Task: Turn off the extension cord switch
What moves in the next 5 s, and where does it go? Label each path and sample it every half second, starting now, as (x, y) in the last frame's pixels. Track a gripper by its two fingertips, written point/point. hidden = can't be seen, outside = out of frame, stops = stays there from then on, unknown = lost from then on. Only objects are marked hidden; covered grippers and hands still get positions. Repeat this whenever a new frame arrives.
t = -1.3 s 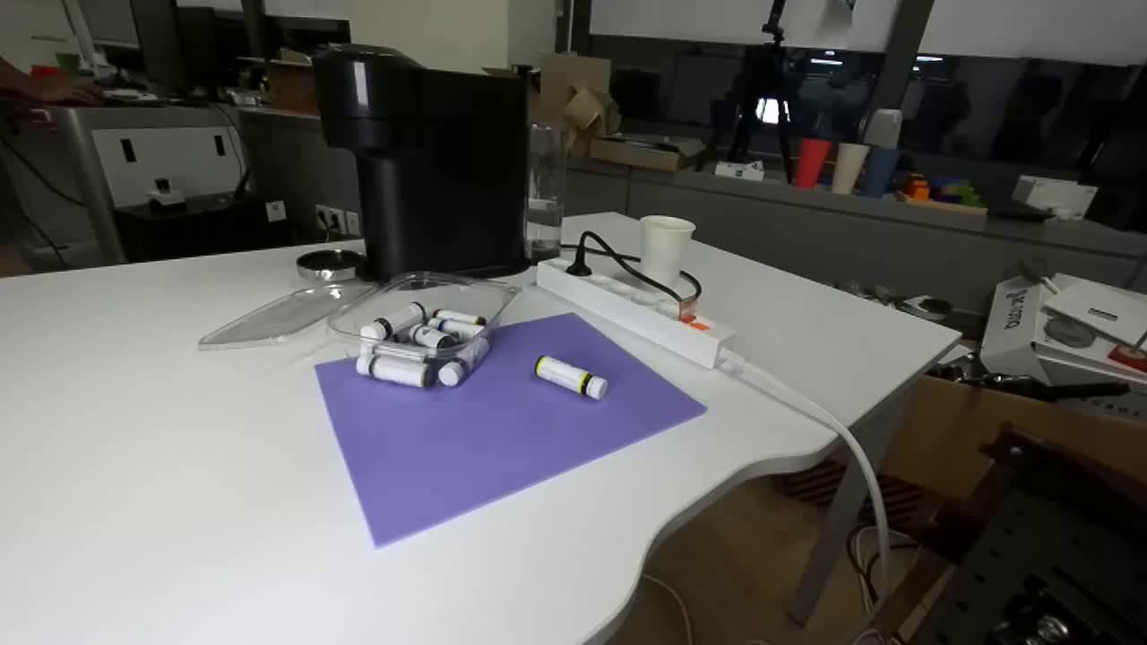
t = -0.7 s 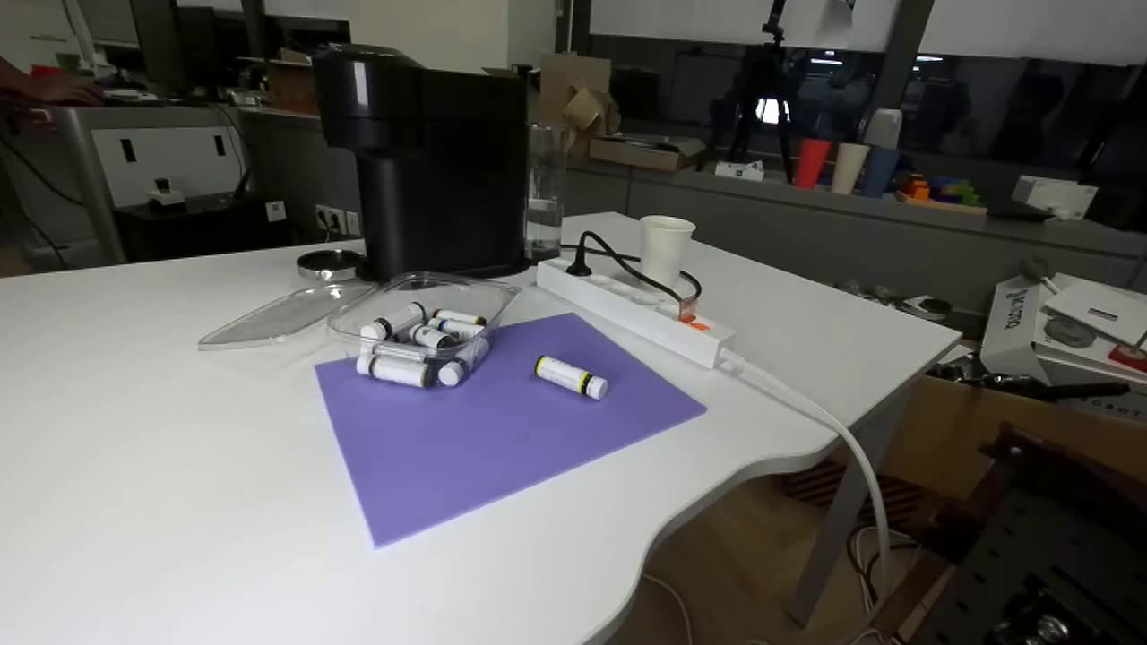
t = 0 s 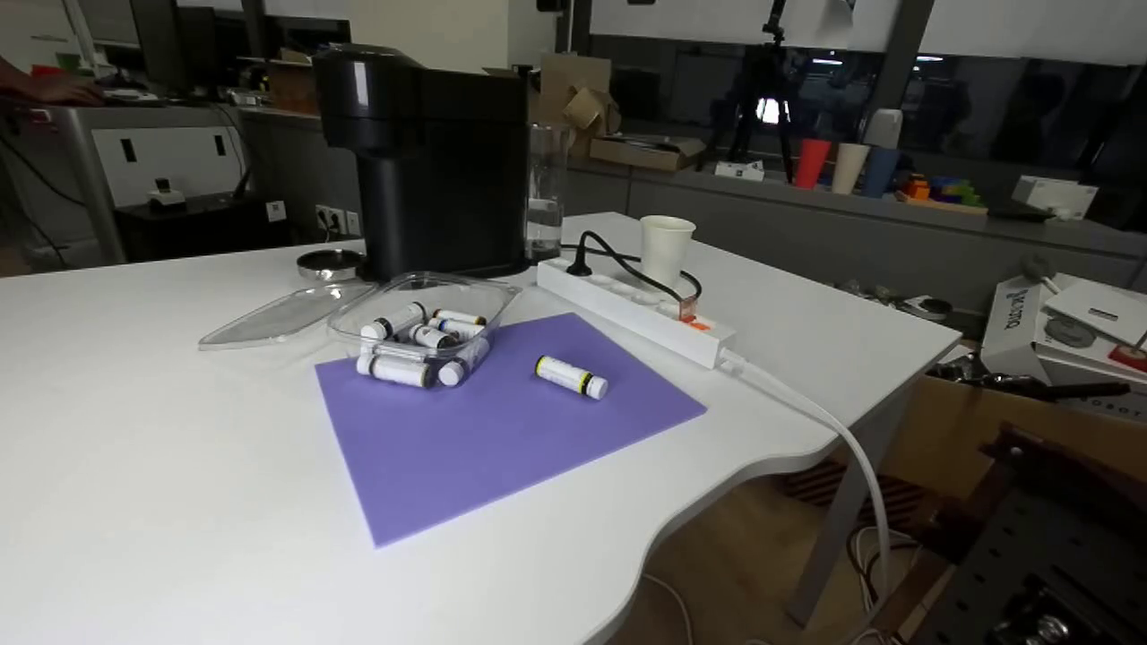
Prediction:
gripper: (634, 3)/(556, 11) (707, 89)/(635, 99) (731, 169)/(671, 172) (733, 177)/(676, 181) (736, 217)/(690, 224) (713, 259)/(698, 266) (699, 287)/(699, 287) (700, 298)/(700, 299) (693, 304)/(693, 305) (690, 304)/(690, 304) (696, 323)/(695, 323)

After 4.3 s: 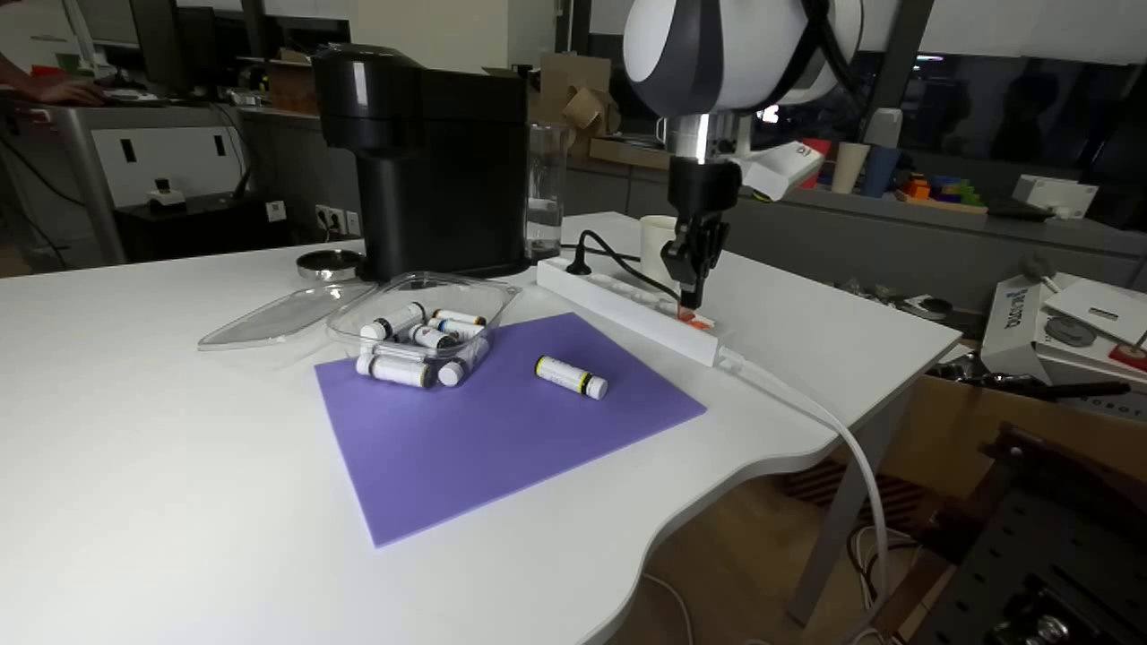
gripper: (691, 304)/(690, 304) (694, 314)/(694, 314) (696, 323)/(696, 324) (696, 320)/(696, 320) (703, 318)/(703, 318) (701, 319)/(701, 320) (697, 319)/(697, 319) (690, 319)/(690, 320) (673, 321)/(672, 321) (672, 323)/(671, 323) (676, 280)/(662, 287)

